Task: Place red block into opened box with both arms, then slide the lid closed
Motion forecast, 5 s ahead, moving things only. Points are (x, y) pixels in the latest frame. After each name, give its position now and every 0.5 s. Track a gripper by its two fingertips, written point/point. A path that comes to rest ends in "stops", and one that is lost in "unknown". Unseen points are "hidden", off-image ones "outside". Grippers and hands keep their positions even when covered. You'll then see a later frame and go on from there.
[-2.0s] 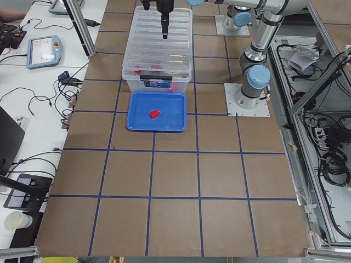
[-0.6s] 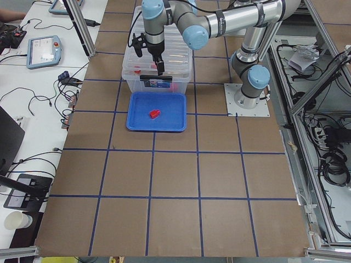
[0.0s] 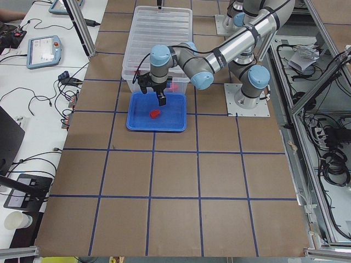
red block: (155, 114) (155, 114) (155, 114) (155, 114) (155, 114) (155, 114) (153, 111) (148, 89) (149, 79) (151, 70) (154, 72)
clear ribbed plastic lid: (160, 38) (160, 36) (160, 34) (160, 29) (161, 25) (161, 22) stops
left gripper: (163, 105)/(158, 100) (163, 111)/(156, 106) (163, 116)/(154, 111) (162, 118)/(153, 112) (161, 119)/(152, 113) (158, 117)/(153, 112) (155, 114)/(151, 110) (149, 93)/(147, 88) (150, 82)/(148, 77) (152, 74)/(151, 69) (154, 75)/(154, 70)
right gripper: (160, 9)/(160, 7) (160, 10)/(160, 7) (160, 9)/(160, 7) (160, 5)/(160, 3) (160, 2)/(160, 1) outside outside outside outside outside outside

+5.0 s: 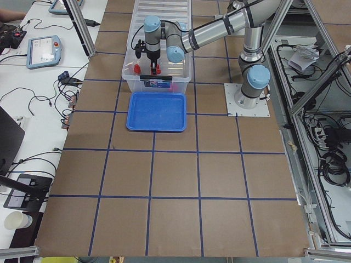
clear ribbed plastic lid: (161, 21) (161, 21) (161, 21) (161, 21) (161, 21) (161, 21) (161, 21) (161, 21) (161, 22) (160, 25) (160, 32)
left gripper: (154, 75)/(154, 70) (155, 76)/(155, 72) (156, 78)/(156, 73) (156, 77)/(156, 71) (155, 76)/(155, 69) (155, 67)/(155, 61) (156, 57)/(156, 52) (159, 49)/(159, 45) (161, 44)/(161, 39) stops

